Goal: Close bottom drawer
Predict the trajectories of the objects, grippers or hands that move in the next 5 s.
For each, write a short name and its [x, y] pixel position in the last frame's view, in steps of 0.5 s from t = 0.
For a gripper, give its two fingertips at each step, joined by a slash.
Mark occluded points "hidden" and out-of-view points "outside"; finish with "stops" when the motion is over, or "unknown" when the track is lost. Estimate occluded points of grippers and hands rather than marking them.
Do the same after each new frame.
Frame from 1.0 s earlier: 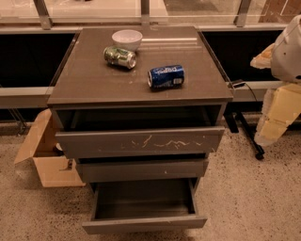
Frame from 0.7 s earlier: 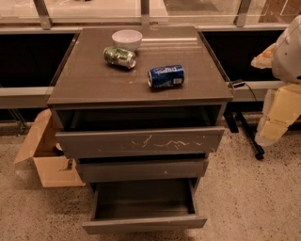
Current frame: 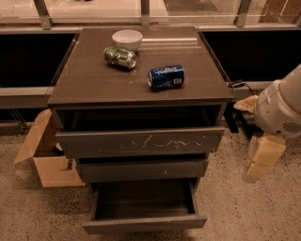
robot gripper with yellow fingers: [234, 106]/[248, 180] [226, 128]/[241, 199] [221, 134]/[236, 204] [209, 150]/[227, 215] [189, 178]/[211, 231] [175, 199]/[200, 239] [175, 203]/[200, 239] [176, 212]/[199, 239] [180, 229]/[199, 239] [176, 234]/[194, 239] [173, 239]/[188, 239]

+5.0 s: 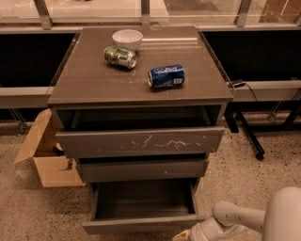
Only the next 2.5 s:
gray wooden drawer: [145, 206] [145, 206] [145, 206] [145, 200] [145, 193] [145, 189]
robot gripper with yellow fingers: [173, 239]/[188, 239] [171, 239]/[177, 239] [173, 234]/[176, 238] [176, 222]/[180, 237] [178, 210]/[184, 237] [180, 201]/[186, 237]

